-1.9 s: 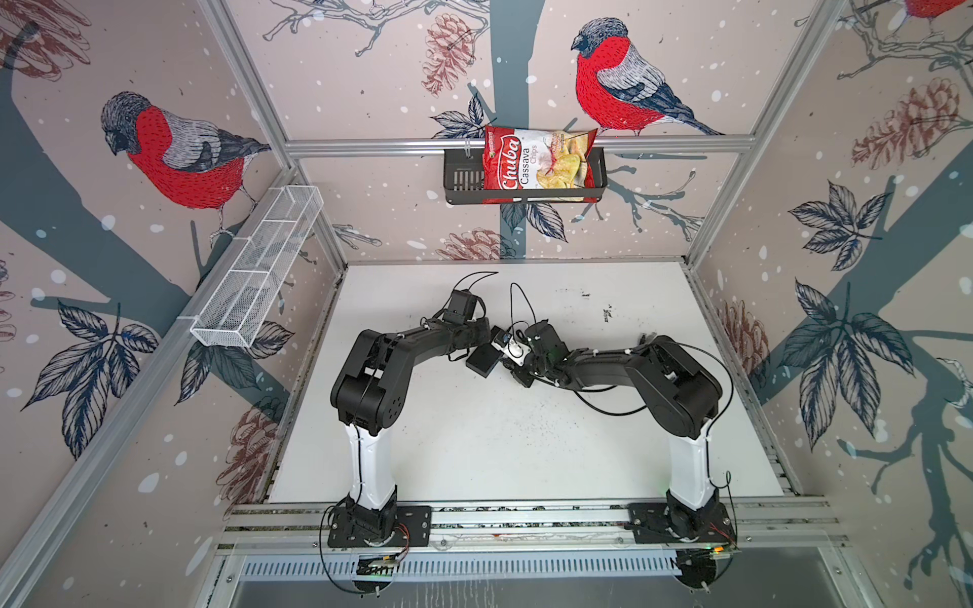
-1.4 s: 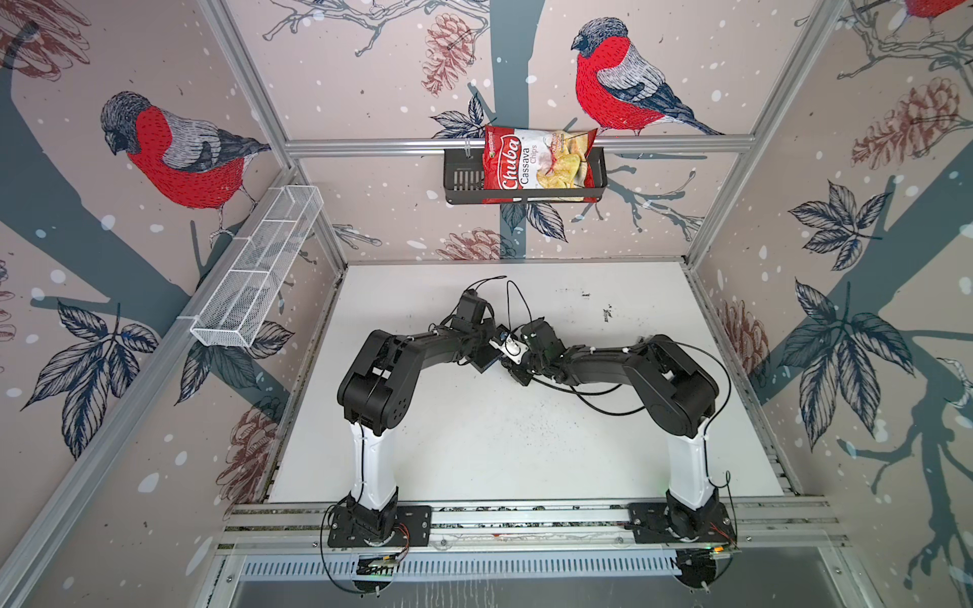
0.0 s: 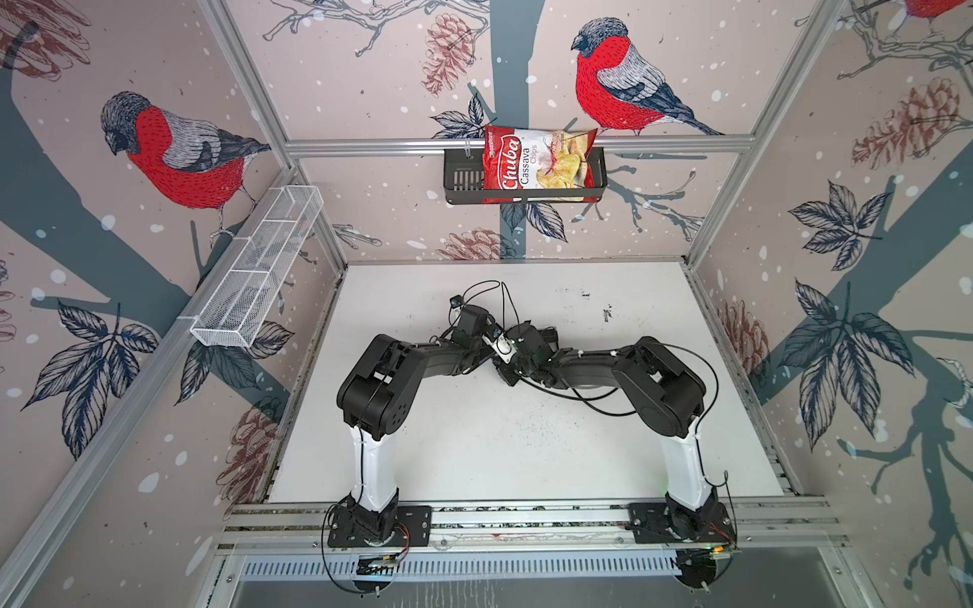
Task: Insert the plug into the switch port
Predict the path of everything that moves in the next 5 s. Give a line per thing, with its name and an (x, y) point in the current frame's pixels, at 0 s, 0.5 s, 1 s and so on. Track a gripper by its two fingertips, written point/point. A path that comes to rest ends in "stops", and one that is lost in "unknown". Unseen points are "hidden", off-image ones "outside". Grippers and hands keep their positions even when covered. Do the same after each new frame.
robot's left gripper: (485, 335)/(485, 334) (481, 333)/(482, 333) (491, 333)/(497, 332) (482, 334)/(502, 330) (484, 336)/(502, 333) (476, 329)/(494, 326) (481, 330)/(498, 328) (490, 330)/(507, 329) (490, 338)/(505, 334) stops
robot's right gripper: (495, 362)/(498, 360) (491, 360)/(494, 357) (501, 353)/(504, 351) (512, 360)/(514, 358) stops

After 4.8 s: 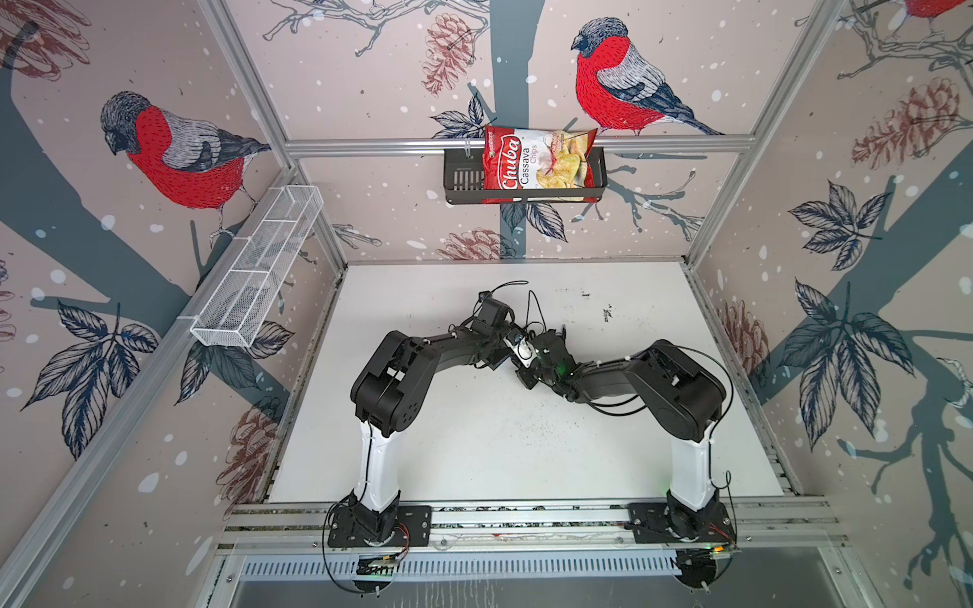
robot's left gripper: (493, 337)/(508, 335) (492, 344)/(509, 341) (475, 348)/(496, 344) (474, 339)/(501, 334) (480, 338)/(509, 332) (481, 339)/(510, 333) (483, 334)/(512, 329) (490, 332)/(518, 328) (512, 328)/(537, 326) (527, 338)/(543, 337) (497, 327)/(524, 329)
robot's right gripper: (513, 362)/(516, 360) (513, 365)/(518, 359) (527, 360)/(533, 354) (560, 339)/(568, 335) (565, 342)/(573, 341) (559, 334)/(565, 333) (568, 322)/(570, 321) (559, 325)/(560, 324) (546, 347)/(547, 345) (542, 353)/(542, 351) (540, 352)/(541, 351)

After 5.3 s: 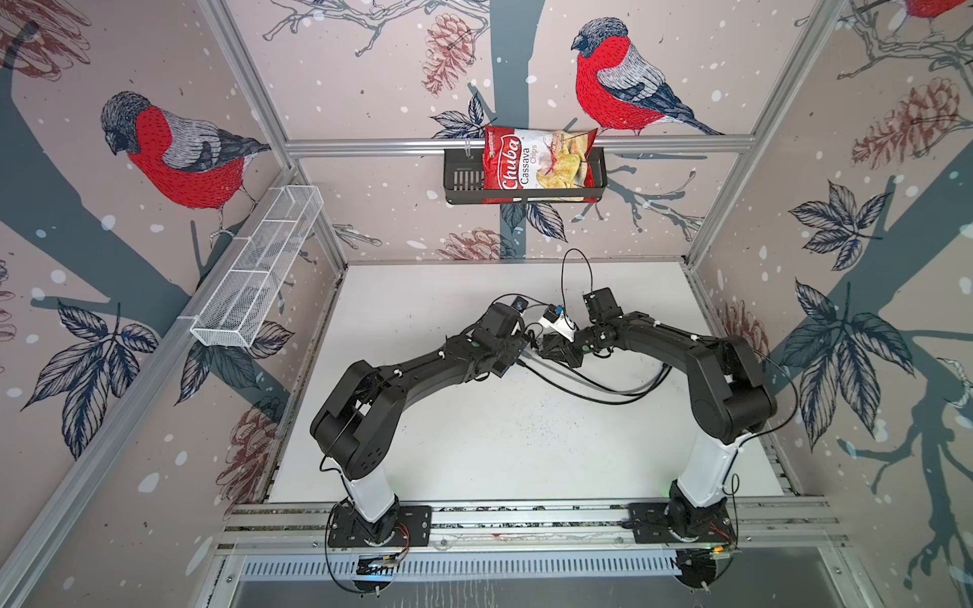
robot's left gripper: (492, 324)/(516, 340) (506, 337)/(517, 366) (526, 347)/(528, 371) (536, 349)/(536, 363) (535, 351)/(535, 357) (532, 353)/(532, 357) (531, 355)/(531, 359) stops

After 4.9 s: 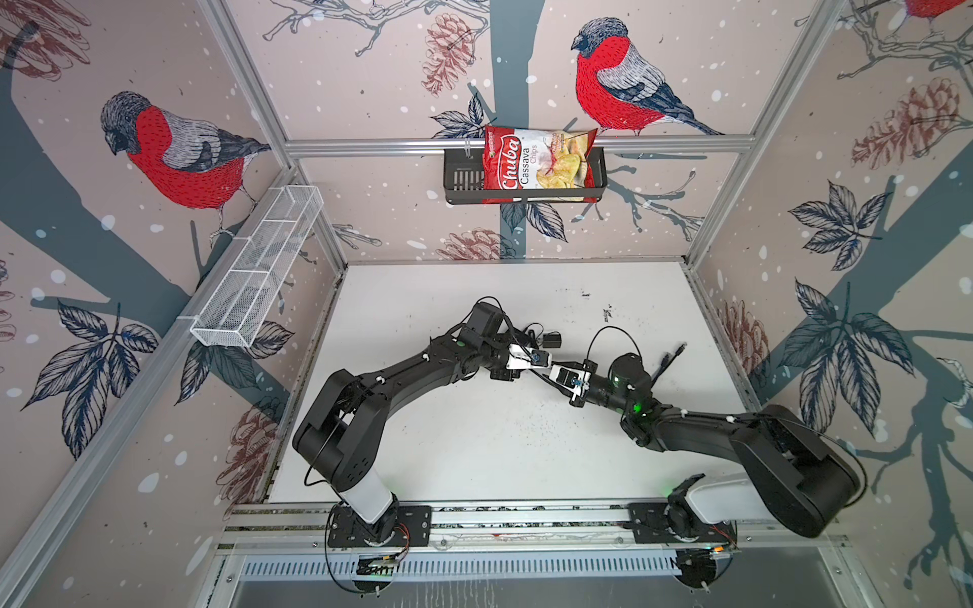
robot's left gripper: (534, 359)/(533, 364) (532, 363)/(531, 367) (530, 364)/(530, 368) (533, 364)/(532, 369) (535, 364)/(534, 369) (534, 364)/(533, 369) (526, 338)/(527, 377) (483, 302)/(510, 320) (475, 321)/(504, 327) (481, 334)/(510, 339) (484, 338)/(514, 341)
robot's right gripper: (544, 375)/(549, 363) (538, 372)/(541, 360) (536, 376)/(539, 365) (541, 375)/(545, 364) (539, 373)/(542, 364) (537, 370)/(539, 366) (540, 372)/(541, 368) (545, 374)/(547, 370) (535, 383)/(537, 379) (520, 384)/(522, 381) (519, 383)/(521, 380)

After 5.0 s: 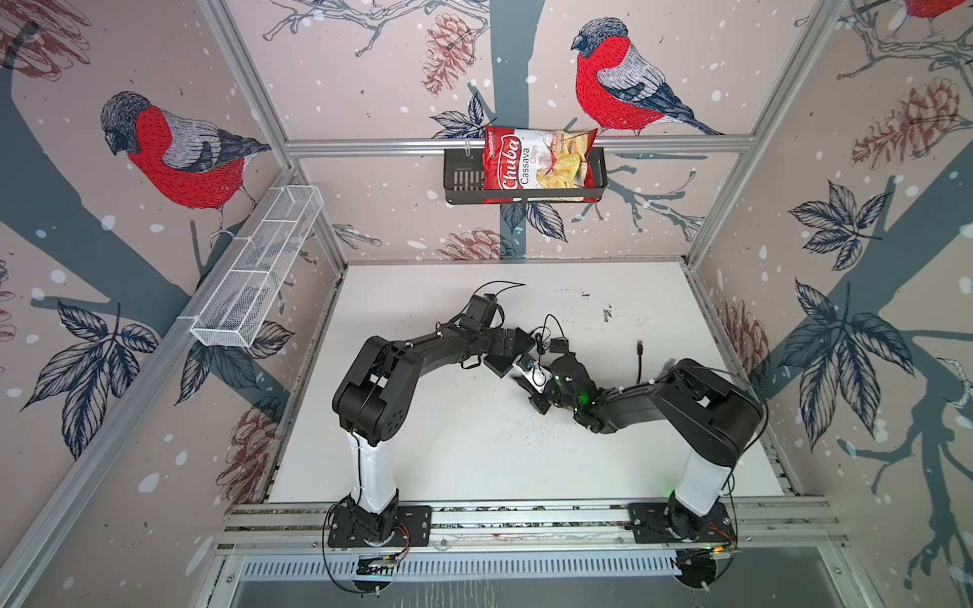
robot's left gripper: (483, 338)/(513, 341) (488, 339)/(516, 342) (491, 344)/(518, 347) (494, 345)/(520, 347) (494, 345)/(520, 347) (497, 345)/(522, 349) (498, 345)/(525, 350) (501, 330)/(531, 334) (494, 321)/(523, 323) (496, 319)/(523, 318) (506, 327)/(533, 325)
robot's right gripper: (519, 383)/(521, 380) (519, 378)/(521, 375) (517, 376)/(520, 373) (518, 373)/(520, 371) (517, 371)/(520, 369) (520, 366)/(523, 364) stops

